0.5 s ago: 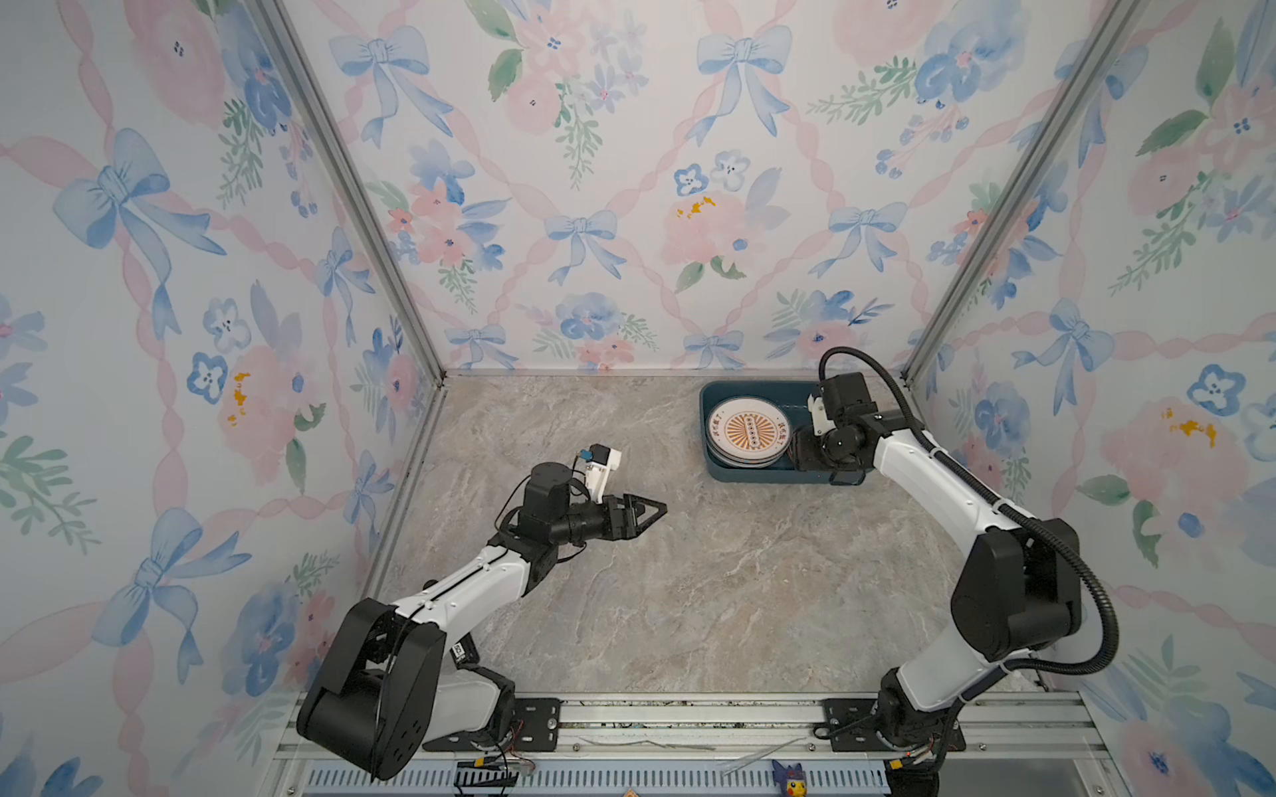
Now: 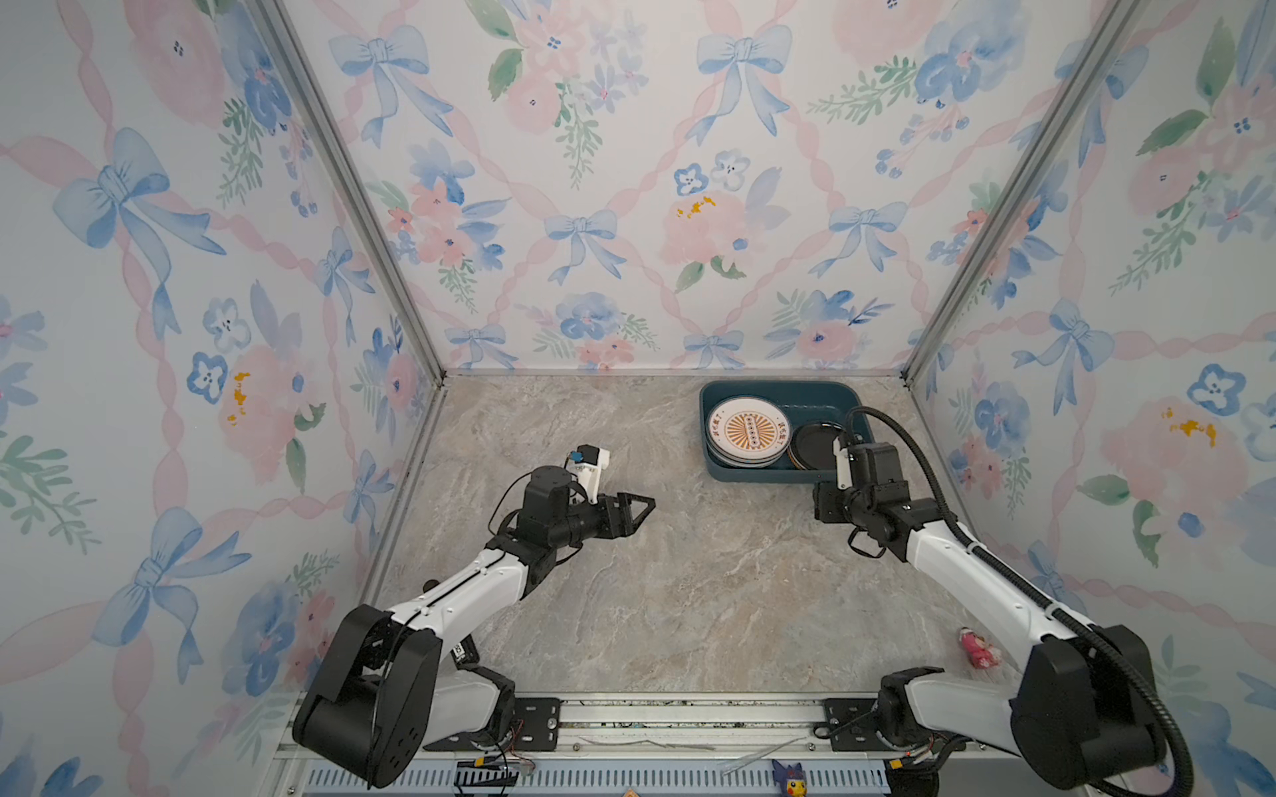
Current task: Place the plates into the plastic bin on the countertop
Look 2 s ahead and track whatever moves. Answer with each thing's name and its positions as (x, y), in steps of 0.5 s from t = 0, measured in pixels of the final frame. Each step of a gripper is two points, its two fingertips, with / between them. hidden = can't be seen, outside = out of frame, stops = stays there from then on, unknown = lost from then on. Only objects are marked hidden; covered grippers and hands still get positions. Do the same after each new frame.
robot's left gripper: (628, 503)/(654, 503) (532, 494)/(575, 492) (482, 508)/(529, 501) (479, 494)/(529, 487) (493, 487)/(543, 485)
robot's right gripper: (815, 494)/(847, 493) (838, 493)/(871, 497) (832, 482)/(877, 488) stops

